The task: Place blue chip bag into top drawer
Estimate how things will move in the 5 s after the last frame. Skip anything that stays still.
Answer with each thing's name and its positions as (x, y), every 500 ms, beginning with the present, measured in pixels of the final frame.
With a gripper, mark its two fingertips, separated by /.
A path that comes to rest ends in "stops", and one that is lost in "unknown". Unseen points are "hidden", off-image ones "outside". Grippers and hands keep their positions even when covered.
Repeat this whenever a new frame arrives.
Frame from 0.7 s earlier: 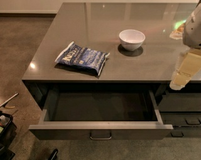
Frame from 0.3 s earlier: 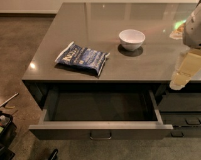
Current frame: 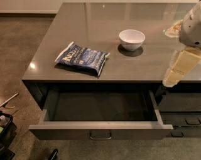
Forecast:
robot gripper: (167, 84)/(166, 33) (130, 70)/(127, 24) (109, 64)/(104, 21) (103, 65)/(99, 25) (106, 67)/(103, 31) (105, 67)/(102, 35) (100, 68)/(97, 39) (99, 72)/(96, 46) (96, 71)/(94, 50) (93, 68)/(92, 53) (92, 66)/(92, 55)

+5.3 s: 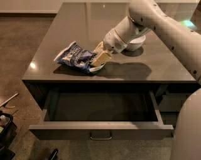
blue chip bag: (80, 59) (90, 58) (102, 62) (113, 72) (120, 89) (119, 92) (121, 95) (124, 98) (125, 100) stops
robot gripper: (92, 65)/(93, 57) (103, 63)/(103, 55) (116, 69)/(117, 59) (125, 81)/(128, 72) (126, 100)/(129, 93) (124, 103)/(127, 97) (124, 105)/(127, 100) (125, 107)/(128, 102) (126, 108)/(129, 103) stops

